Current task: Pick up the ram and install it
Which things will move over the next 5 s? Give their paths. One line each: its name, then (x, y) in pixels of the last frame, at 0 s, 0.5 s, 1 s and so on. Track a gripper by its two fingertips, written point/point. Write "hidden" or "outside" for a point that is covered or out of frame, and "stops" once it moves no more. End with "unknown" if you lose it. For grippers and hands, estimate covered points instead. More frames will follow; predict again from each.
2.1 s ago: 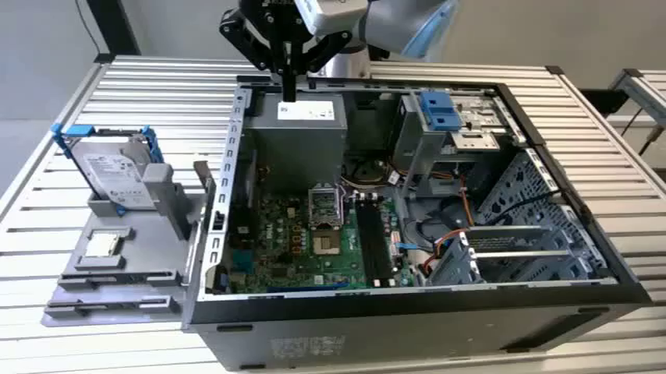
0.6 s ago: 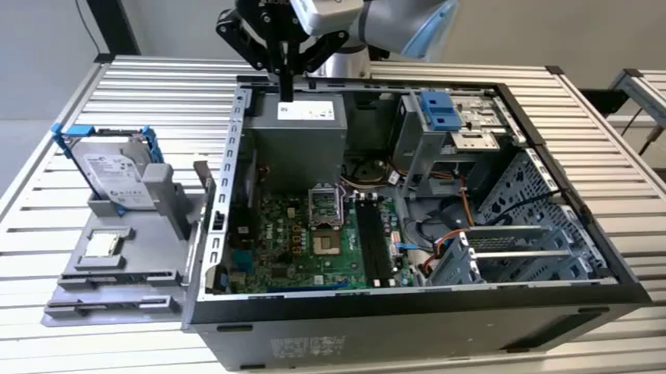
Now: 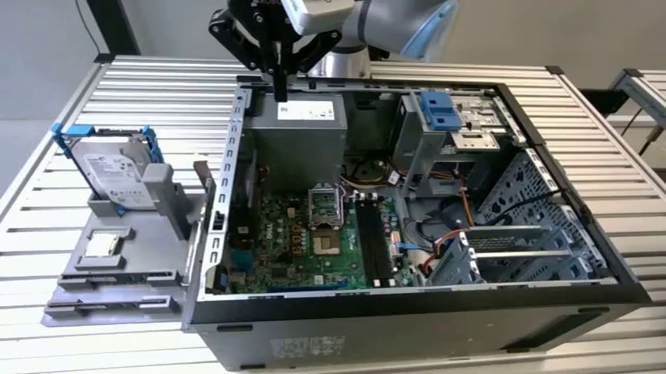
black robot gripper: (278, 101)/(284, 101) (268, 101)/(274, 101) (255, 101)/(261, 101) (239, 101)/(246, 101) (224, 101)/(230, 101) (208, 101)/(214, 101) (192, 101)/(198, 101) (175, 101)/(181, 100) (157, 101)/(164, 100) (140, 101)/(147, 100) (122, 101)/(129, 99)

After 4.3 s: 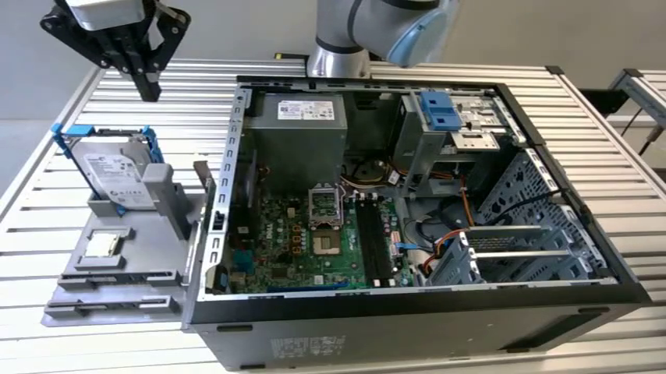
black robot gripper: (147, 101)/(154, 100) (129, 101)/(136, 99) (111, 101)/(118, 99) (93, 101)/(100, 99) (76, 101)/(83, 98) (61, 101)/(68, 98) (50, 101)/(57, 98) (44, 100)/(52, 98) (39, 100)/(46, 98) stops

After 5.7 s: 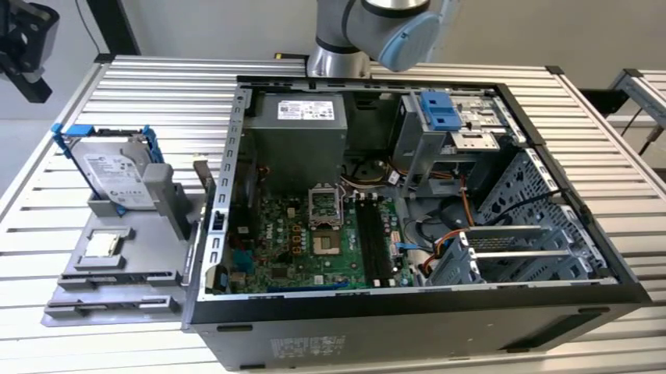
black robot gripper: (36, 102)/(44, 100) (36, 108)/(43, 106) (36, 115)/(43, 112) (36, 122)/(44, 118) (36, 134)/(44, 131) (36, 147)/(44, 144) (36, 160)/(44, 157) (45, 167)/(52, 164) (44, 172)/(51, 169) (43, 175)/(50, 171) (39, 183)/(46, 180)

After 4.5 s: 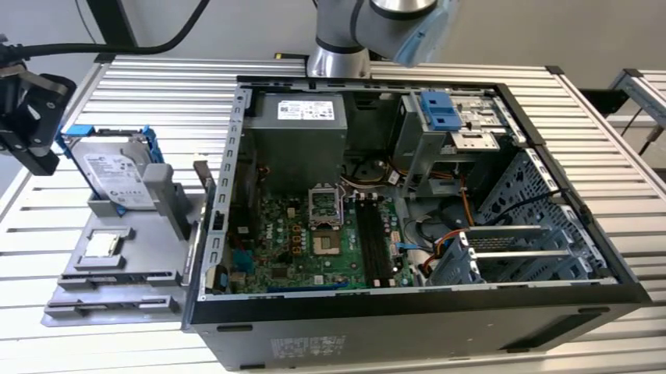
black robot gripper: (43, 175)/(50, 171) (39, 183)/(46, 180) (35, 192)/(43, 189) (31, 201)/(39, 198) (29, 205)/(37, 202) (29, 205)/(37, 202) (28, 205)/(37, 202) (26, 205)/(36, 202) stops

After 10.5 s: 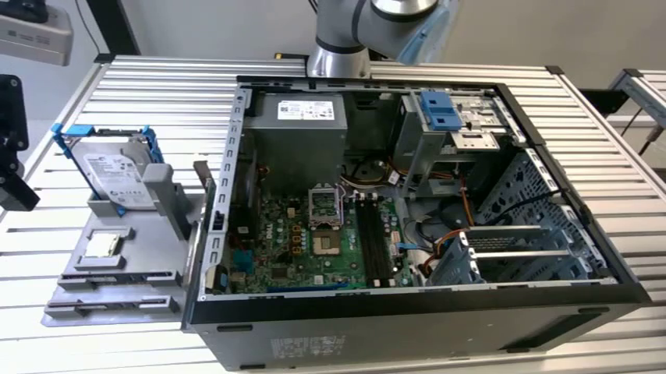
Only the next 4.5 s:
black robot gripper: (31, 209)/(37, 202) (32, 209)/(37, 201) (31, 210)/(38, 199) (29, 214)/(40, 194) (26, 219)/(42, 190) (23, 223)/(43, 186) (26, 222)/(47, 183) (33, 226)/(53, 186) (40, 231)/(59, 192) (46, 236)/(63, 197)

